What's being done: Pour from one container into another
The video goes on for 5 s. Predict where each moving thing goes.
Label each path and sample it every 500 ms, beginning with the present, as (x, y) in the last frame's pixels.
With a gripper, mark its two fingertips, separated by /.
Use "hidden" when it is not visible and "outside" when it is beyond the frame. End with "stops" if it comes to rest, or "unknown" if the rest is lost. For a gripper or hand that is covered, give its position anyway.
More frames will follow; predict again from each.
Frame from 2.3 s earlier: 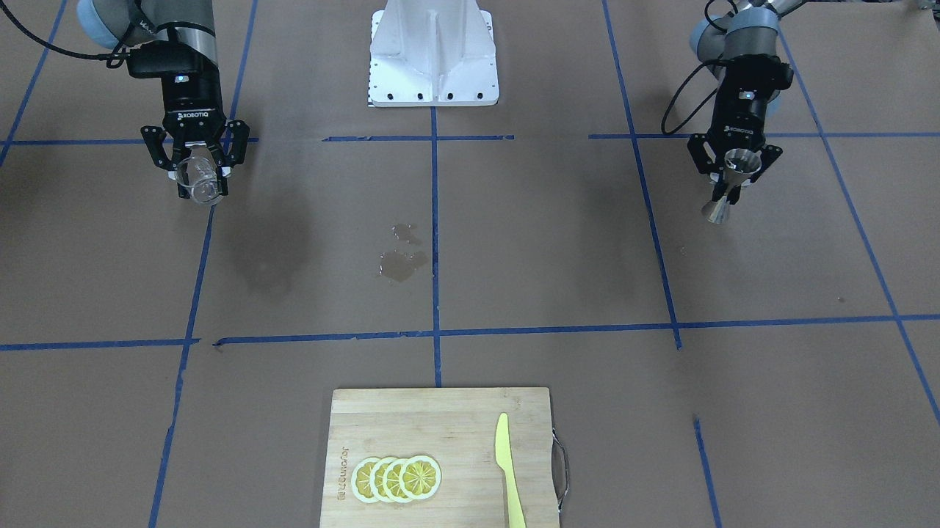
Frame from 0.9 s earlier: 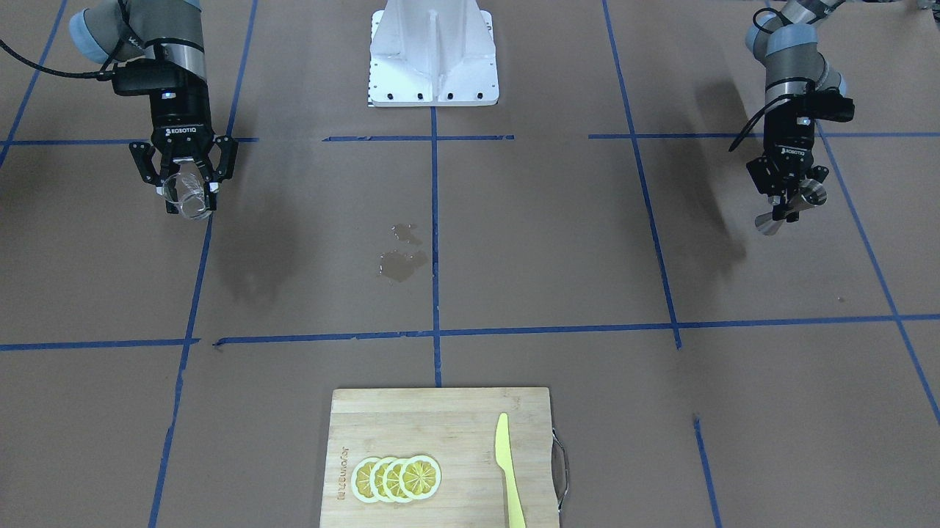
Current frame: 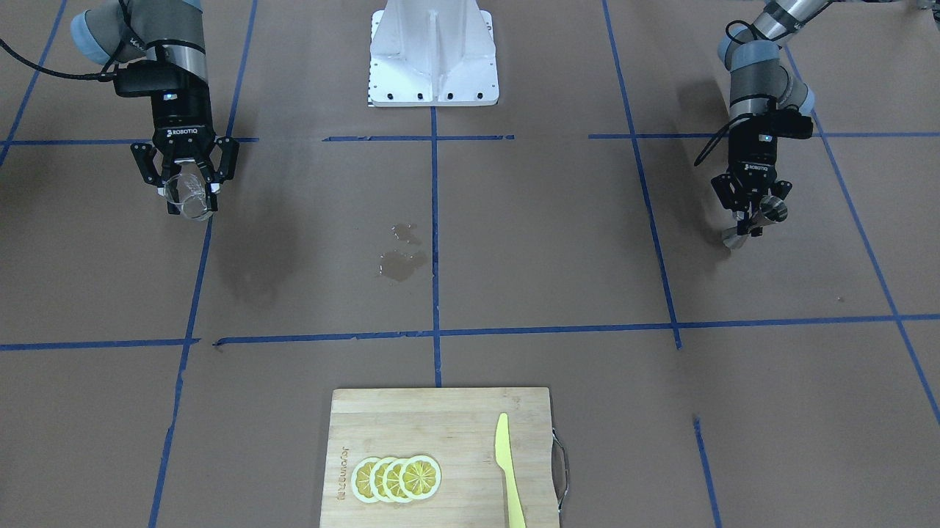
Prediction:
robot's left gripper: (755, 237)/(744, 236) (753, 238)/(742, 237) (748, 239)/(737, 238) (745, 240)/(734, 239) (745, 240)/(734, 239) (745, 240)/(731, 239) (756, 235)/(710, 229) (760, 231)/(713, 225) (759, 220)/(713, 213) (761, 200)/(715, 191) (791, 183)/(746, 172)

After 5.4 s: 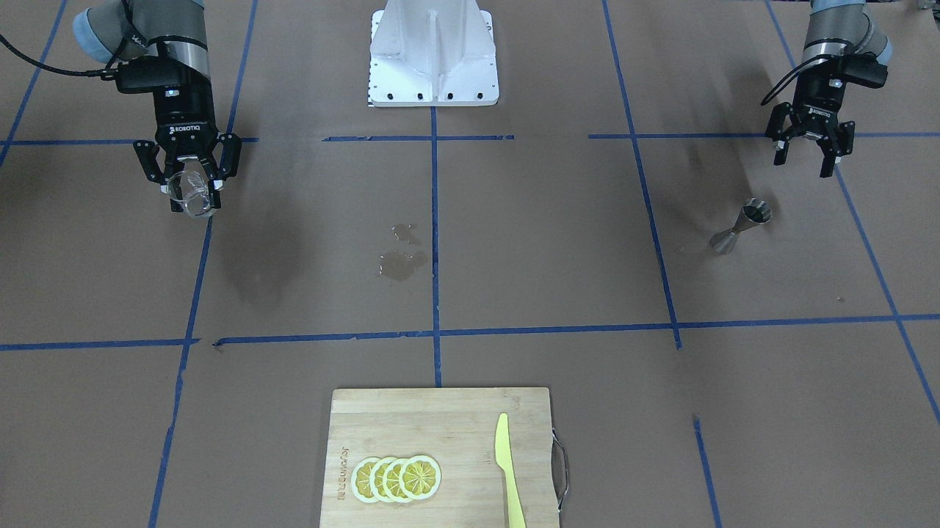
clear glass measuring cup: (192, 192) (197, 205) (203, 218) stops
robot's left gripper: (823, 178)/(780, 166) (850, 189)/(807, 179) (869, 228)/(819, 221) (901, 284)/(842, 278) (931, 310)/(866, 304) outside/(877, 286) outside/(882, 275) outside/(880, 262) outside/(887, 238) (931, 244)/(875, 227) (926, 241)/(871, 225)
robot's right gripper: (213, 210)/(179, 214) (212, 215)/(179, 218) (220, 238)/(188, 240) (225, 246)/(194, 247) (223, 245)/(194, 247) (228, 243)/(200, 244) (228, 243)/(200, 245) (240, 235)/(187, 238) (240, 232)/(187, 235) (247, 209)/(195, 216) (234, 186)/(185, 197)

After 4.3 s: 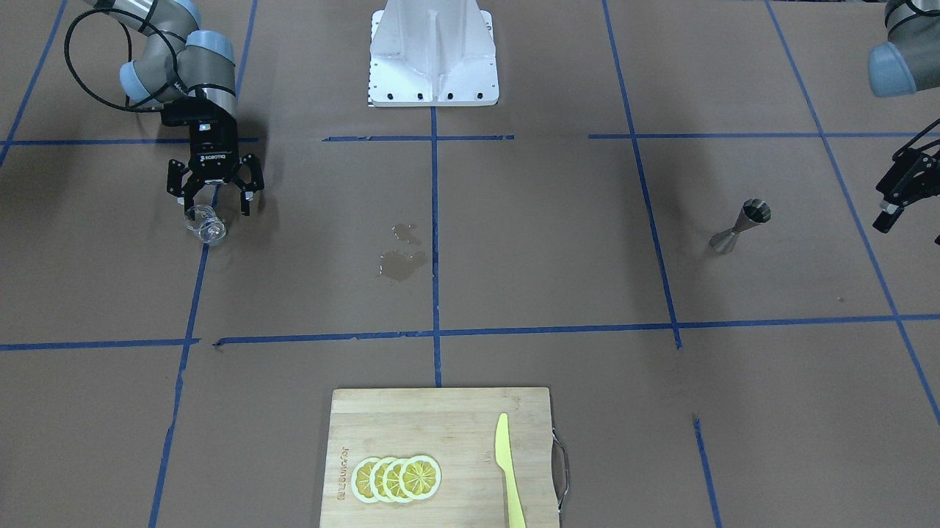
robot's left gripper: (939, 246)/(882, 231) (926, 241)/(871, 225) (922, 245)/(868, 232) (929, 251)/(874, 242) outside outside outside outside outside/(925, 214) outside/(929, 199) outside
robot's right gripper: (245, 218)/(193, 223) (243, 192)/(193, 201) (197, 183)/(148, 194) (144, 194)/(91, 206) (86, 230)/(27, 239) outside outside outside outside outside outside

